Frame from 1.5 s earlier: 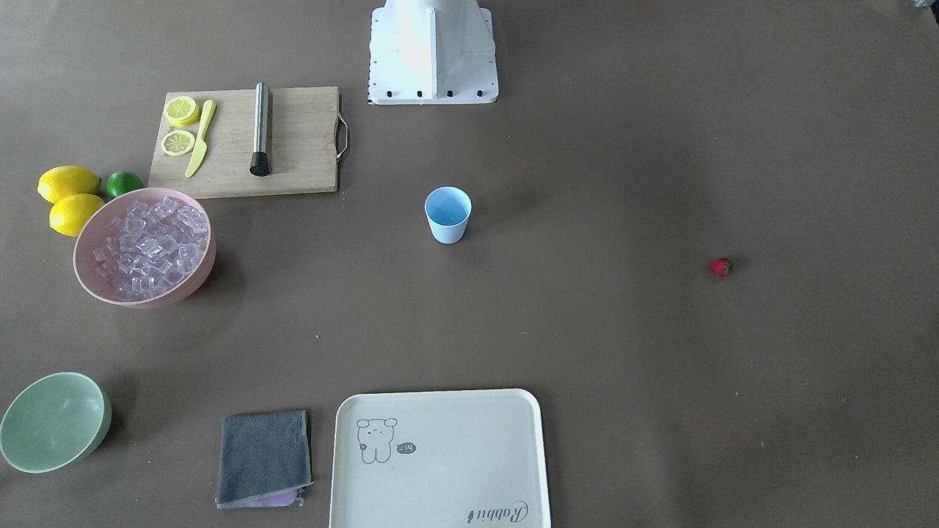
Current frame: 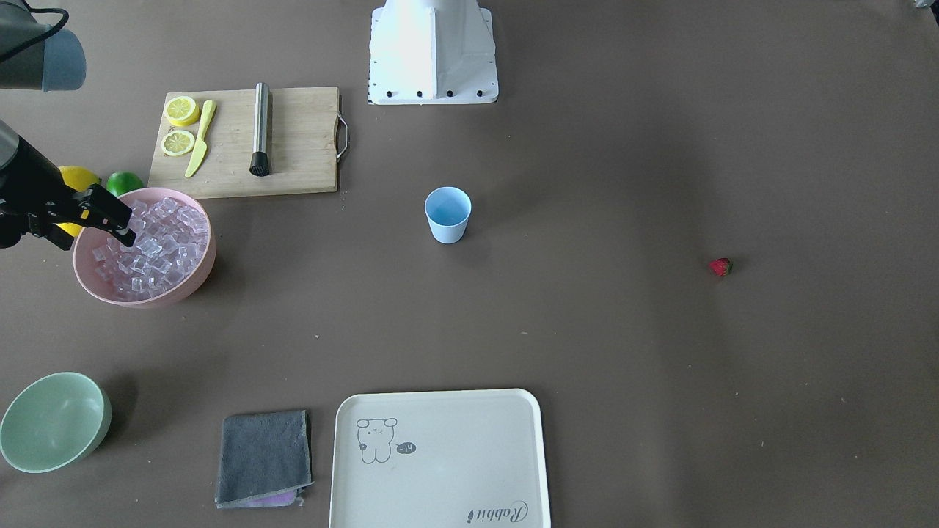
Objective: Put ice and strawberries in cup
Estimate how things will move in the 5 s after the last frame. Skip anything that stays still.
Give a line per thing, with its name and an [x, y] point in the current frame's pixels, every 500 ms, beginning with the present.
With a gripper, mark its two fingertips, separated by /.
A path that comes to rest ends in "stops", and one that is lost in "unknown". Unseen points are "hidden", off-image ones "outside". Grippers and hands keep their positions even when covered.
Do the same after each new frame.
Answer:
clear ice cube: [151, 248] [151, 248] [151, 248] [151, 248] [152, 248] [153, 248] [154, 248] [156, 246] [171, 236] [275, 224] [379, 212]
black robot gripper: [69, 248]/[131, 243] [103, 247]/[164, 243] [112, 248]/[172, 245] [118, 251]/[175, 248] [124, 252]/[176, 249] [132, 250]/[173, 248] [139, 248]/[170, 247] [146, 245]/[168, 244] [161, 236]/[184, 235] [265, 225]/[286, 222] [369, 214]/[389, 210]

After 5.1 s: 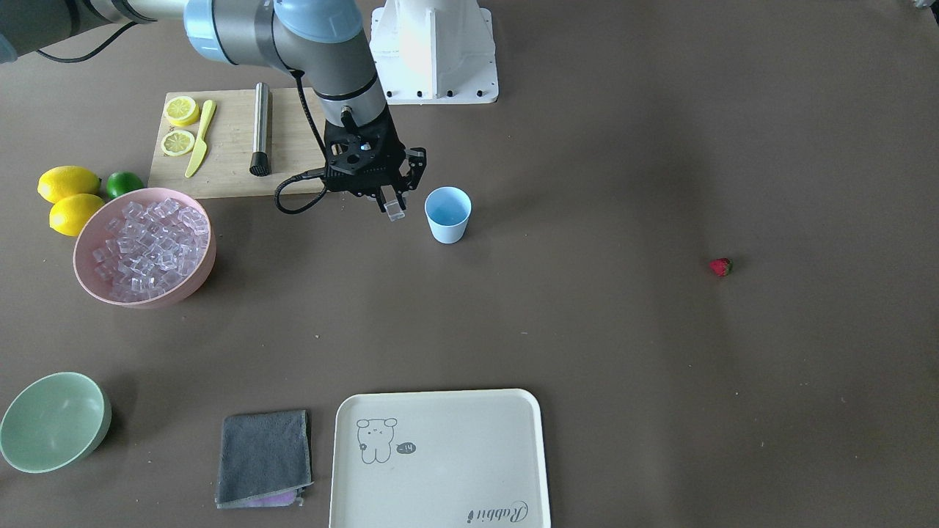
clear ice cube: [395, 210] [416, 212] [436, 214] hidden hidden hidden hidden hidden hidden hidden hidden
black robot gripper: [384, 213]/[403, 208] [404, 207]/[427, 203] [424, 201]/[451, 198] [420, 197]/[466, 193] [377, 195]/[440, 191] [265, 214]/[332, 206] [153, 232]/[224, 220] [119, 249]/[178, 236] [121, 261]/[173, 250] [132, 271]/[180, 262] [135, 270]/[180, 263]

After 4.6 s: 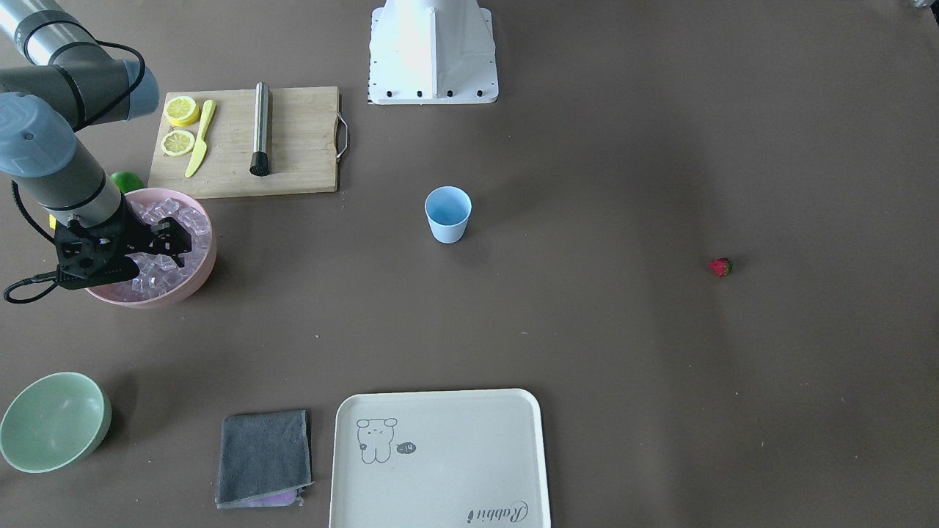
clear ice cube: [164, 263] [163, 260] [154, 256] [154, 254] [157, 253] [169, 249] [191, 243] [213, 237] [258, 226] [339, 209] [421, 192]
black robot gripper: [135, 274]/[182, 265] [135, 268]/[179, 262] [130, 262]/[169, 257] [134, 261]/[169, 255] [140, 260]/[173, 255] [155, 257]/[185, 252] [179, 250]/[205, 246] [203, 244]/[225, 240] [249, 234]/[269, 230] [332, 218]/[350, 214] [414, 202]/[431, 197]

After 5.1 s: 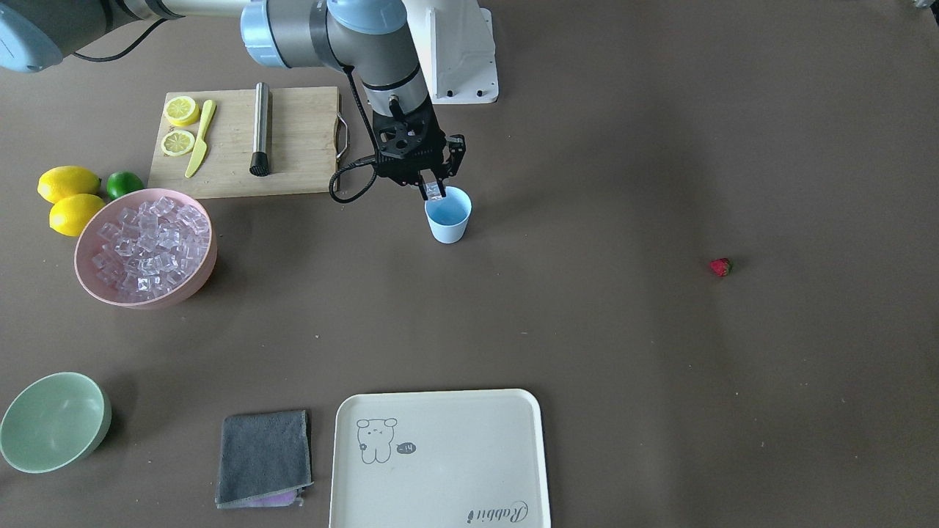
clear ice cube: [433, 189] [439, 201] [446, 212] stops
black robot gripper: [425, 199]/[443, 195] [423, 199]/[456, 193] [420, 199]/[470, 192] [371, 209]/[431, 200] [269, 231]/[334, 220] [168, 252]/[236, 241] [129, 258]/[196, 246] [124, 256]/[188, 243] [122, 253]/[182, 240] [134, 251]/[192, 237] [140, 250]/[197, 236]

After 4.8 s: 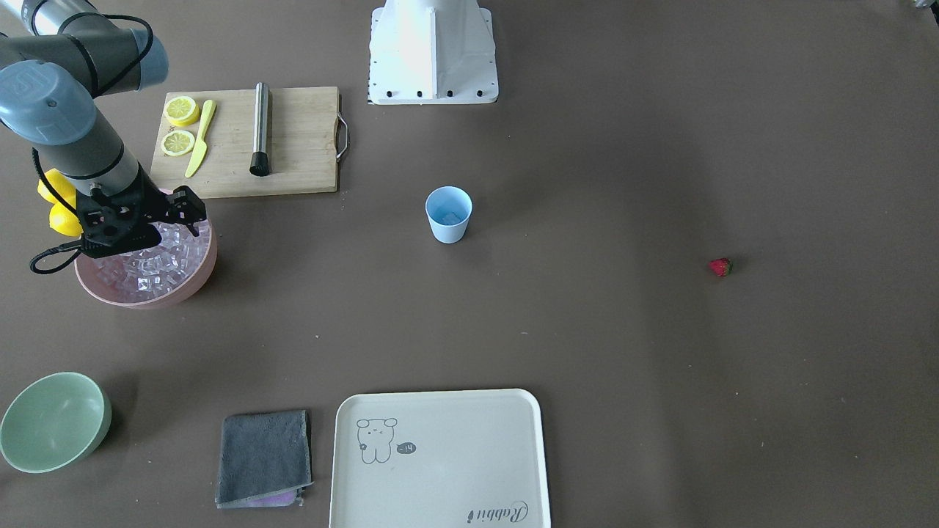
clear ice cube: [169, 238] [169, 238] [168, 239] [166, 241] [163, 242] [159, 241] [199, 232] [313, 210] [417, 191] [436, 192] [452, 194]
black robot gripper: [141, 249]/[198, 235] [140, 251]/[195, 237] [142, 252]/[191, 239] [146, 252]/[187, 241] [146, 253]/[184, 243] [143, 253]/[182, 244] [183, 246]/[222, 238] [298, 225]/[335, 217] [403, 207]/[438, 200] [421, 208]/[456, 200] [437, 208]/[471, 201]

